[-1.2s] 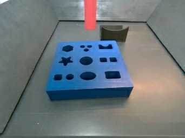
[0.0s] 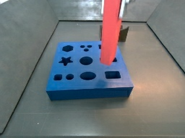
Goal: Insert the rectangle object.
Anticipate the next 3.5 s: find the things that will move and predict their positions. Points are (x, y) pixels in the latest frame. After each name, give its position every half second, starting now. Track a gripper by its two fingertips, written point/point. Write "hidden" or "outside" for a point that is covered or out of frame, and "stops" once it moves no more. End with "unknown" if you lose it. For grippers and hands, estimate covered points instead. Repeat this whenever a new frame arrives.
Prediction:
red rectangular peg: (111, 32) (115, 38) (119, 44) (118, 48) (117, 50) (114, 55) (108, 61) (104, 65)
blue shape-sorter board: (89, 69) (89, 69) (89, 69) (89, 69) (89, 69) (87, 69) (83, 68) (80, 68)
robot gripper: (120, 18)/(103, 15) (123, 28)/(109, 23) (126, 38)/(116, 30) (122, 44)/(118, 35) (120, 47)/(118, 37) (116, 51)/(115, 42) (108, 57)/(108, 48) (104, 60)/(104, 51)

